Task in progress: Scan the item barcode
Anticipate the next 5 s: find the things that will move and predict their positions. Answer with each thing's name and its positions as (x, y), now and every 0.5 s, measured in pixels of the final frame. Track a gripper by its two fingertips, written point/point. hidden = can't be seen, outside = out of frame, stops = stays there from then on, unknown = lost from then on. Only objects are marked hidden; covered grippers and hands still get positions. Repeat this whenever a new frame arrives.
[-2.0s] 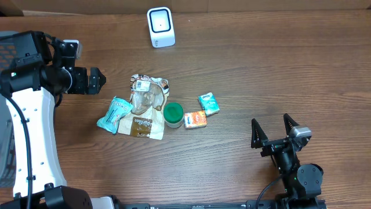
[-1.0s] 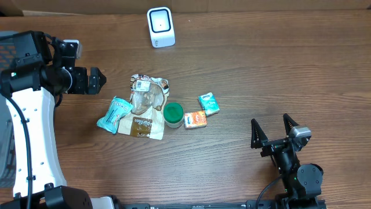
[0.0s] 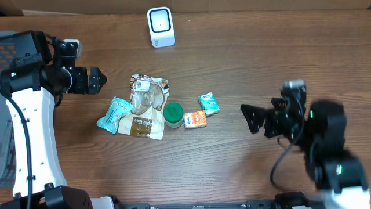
small teal tissue pack: (209, 104) (209, 104) (209, 104) (209, 104) (209, 104) (209, 105) (210, 106) (210, 103) (212, 85) (214, 77) (214, 76)
robot's right gripper: (244, 107)/(270, 100) (230, 90)/(252, 88) (227, 89)/(242, 90) (224, 90)/(236, 92) (211, 94)/(221, 97) (212, 103)/(221, 107) (209, 110)/(218, 113) (212, 110)/(212, 110) (216, 92)/(216, 92) (217, 87)/(217, 87) (218, 87)/(218, 87)

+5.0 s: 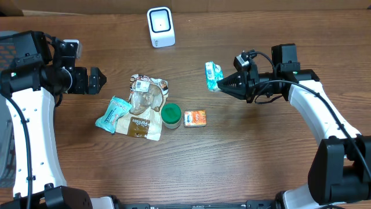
small teal tissue pack: (214, 76) (213, 74) (212, 53) (211, 33) hidden (169, 6) hidden hidden hidden hidden (265, 62)
robot's right gripper: (218, 87)/(218, 87) (217, 85)/(217, 85) (211, 92)/(211, 92) (219, 53)/(219, 53) (200, 4)/(200, 4) (177, 6)/(177, 6) (170, 19)/(170, 19) (169, 17)/(169, 17) (171, 23)/(172, 23) (242, 39)/(242, 39) (268, 74)/(268, 74)

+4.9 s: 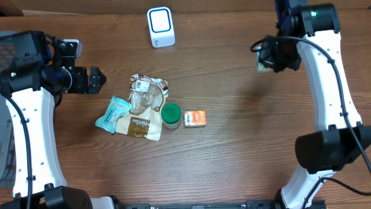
small teal tissue pack: (265, 59) (266, 73) (268, 86) (270, 96) (270, 96) (270, 96) (270, 96) (270, 96) hidden (270, 96) (270, 96)
small orange tissue pack: (195, 118) (195, 118) (195, 118) (195, 118) (195, 118) (195, 118) (195, 118) (206, 119) (226, 119) (231, 117) (230, 116)
robot's right gripper: (268, 68)/(268, 68) (267, 93)/(267, 93) (267, 96)/(268, 96) (265, 98)/(275, 103) (240, 85)/(249, 88) (194, 110)/(197, 111) (183, 117)/(185, 118) (188, 125)/(191, 126) (224, 120)/(228, 120) (247, 119)/(253, 120) (248, 128)/(254, 129)

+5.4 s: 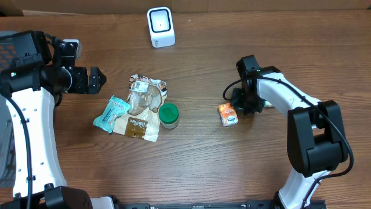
small orange tissue pack: (228, 114) (227, 114) (226, 114) (225, 113) (225, 112) (220, 106) (220, 107) (220, 107) (220, 107) (218, 105) (218, 99)
robot's right gripper: (237, 109)/(242, 110) (229, 99)/(236, 100) (227, 113)/(238, 112) (228, 117)/(235, 117) (230, 115)/(233, 115) (224, 111)/(230, 112) (229, 108)/(236, 110) (226, 111)/(233, 113) (225, 113)/(230, 115) (224, 112)/(224, 112) (224, 101)/(224, 101)

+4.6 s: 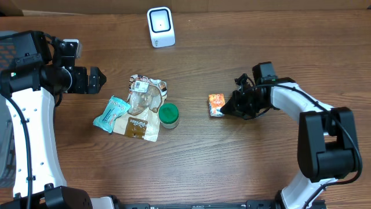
small orange tissue pack: (217, 105) (218, 98) (219, 90) (220, 83) (215, 77) (211, 58) (212, 3) hidden hidden hidden hidden
robot's right gripper: (223, 111)/(223, 111) (225, 98)/(225, 98) (225, 94)/(225, 94) (225, 93)/(225, 93) (220, 100)/(220, 100) (221, 66)/(221, 66) outside (176, 5)/(177, 5) (173, 18)/(173, 18) (170, 22)/(170, 22) (169, 21)/(169, 21)

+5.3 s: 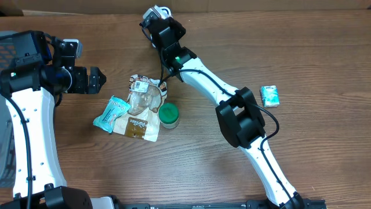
small orange tissue pack: hidden (212, 28) (228, 53) (255, 94) (261, 108) (260, 110) (260, 110) (260, 110) (260, 110) (260, 110) hidden
robot's right gripper: (170, 22)/(170, 22) (180, 28)/(180, 28) (254, 72)/(254, 72) (264, 103)/(264, 104) (267, 108)/(272, 109) (270, 91)/(281, 95) (238, 79)/(252, 81) (216, 89)/(231, 89) (204, 94)/(219, 93) (185, 104)/(200, 101) (161, 106)/(185, 93)

